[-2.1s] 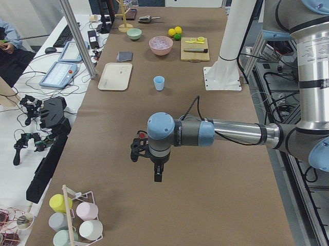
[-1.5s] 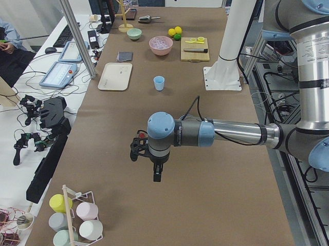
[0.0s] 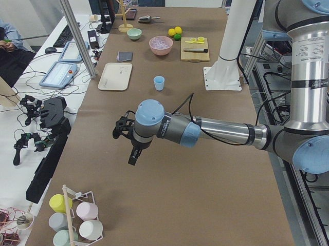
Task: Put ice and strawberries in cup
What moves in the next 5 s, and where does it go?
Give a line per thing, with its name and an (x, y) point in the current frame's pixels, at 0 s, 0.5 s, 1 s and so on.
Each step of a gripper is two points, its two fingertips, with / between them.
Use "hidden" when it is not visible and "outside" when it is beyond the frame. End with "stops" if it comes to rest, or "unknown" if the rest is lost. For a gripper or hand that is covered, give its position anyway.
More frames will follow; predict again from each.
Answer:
robot's left gripper: (133, 163)/(141, 146) (134, 147)/(144, 132) stops
robot's right gripper: outside (167, 0)/outside (162, 11)/(164, 7) (159, 26)/(161, 22) (161, 39)/(163, 33) (164, 45)/(166, 39) (164, 48)/(166, 43) (163, 47)/(164, 43) (163, 48)/(164, 44) (163, 47)/(164, 45) (160, 45)/(161, 43)

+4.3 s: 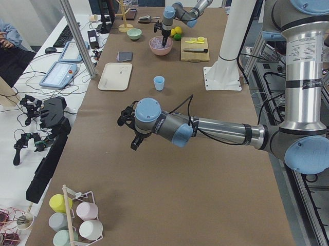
robot's left gripper: (136, 146)/(146, 131) (136, 147)/(146, 132) (136, 147)/(146, 132) (136, 148)/(146, 133) (137, 150)/(146, 134) (137, 150)/(146, 135) (137, 151)/(146, 136) stops
robot's right gripper: (163, 48)/(164, 45) (162, 46)/(162, 44) (158, 46)/(159, 44) (159, 56)/(159, 54) (158, 68)/(159, 66) (157, 77)/(158, 75) (155, 78)/(158, 74) (151, 67)/(154, 61) (150, 51)/(153, 45) (154, 43)/(156, 37) (158, 44)/(159, 39)

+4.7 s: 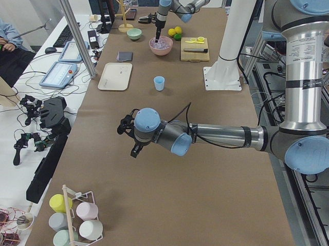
robot's right gripper: (156, 43)/(157, 37) (159, 46)/(161, 41) (161, 50)/(164, 45) (161, 51)/(164, 47) (163, 52)/(164, 49) (162, 51)/(164, 49) (159, 49)/(160, 47) (156, 55)/(157, 53) (153, 73)/(155, 71) (155, 77)/(157, 75) (153, 75)/(158, 71)

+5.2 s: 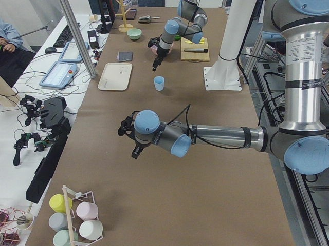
robot's right gripper: (153, 72)/(158, 66) (155, 59)/(159, 54) (158, 50)/(160, 45) (158, 44)/(161, 38) (156, 43)/(158, 37) (159, 48)/(161, 42) (160, 49)/(161, 45) (160, 49)/(161, 45) (160, 49)/(161, 46) (159, 47)/(160, 45) (157, 48)/(158, 46)

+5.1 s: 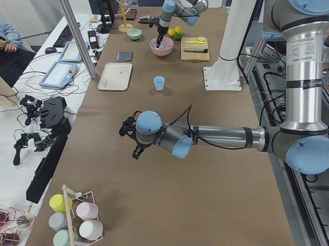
robot's left gripper: (138, 154)/(147, 139) (138, 155)/(147, 139) (138, 155)/(148, 140) (138, 155)/(148, 140) (138, 155)/(147, 140) (133, 149)/(143, 134) (129, 134)/(137, 121) (130, 126)/(138, 113) (133, 124)/(140, 113) (132, 130)/(139, 119) (133, 139)/(140, 128)
robot's right gripper: (157, 49)/(158, 47) (157, 62)/(158, 60) (158, 76)/(159, 74) (158, 78)/(161, 75) (153, 69)/(159, 63) (157, 46)/(161, 39) (155, 29)/(157, 22) (159, 16)/(159, 11) (166, 4)/outside (172, 1)/outside (172, 0)/outside

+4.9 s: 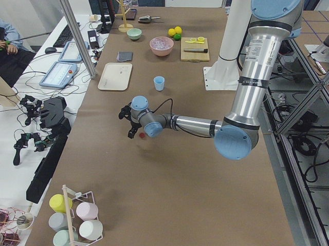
robot's left gripper: (132, 138)/(140, 128) (135, 142)/(142, 132) (136, 141)/(142, 133) (137, 140)/(143, 133) (138, 140)/(143, 133) (139, 138)/(143, 134) (140, 128)/(143, 125) (149, 103)/(150, 99) (158, 82)/(159, 78) (159, 78)/(160, 74) (158, 81)/(160, 72)

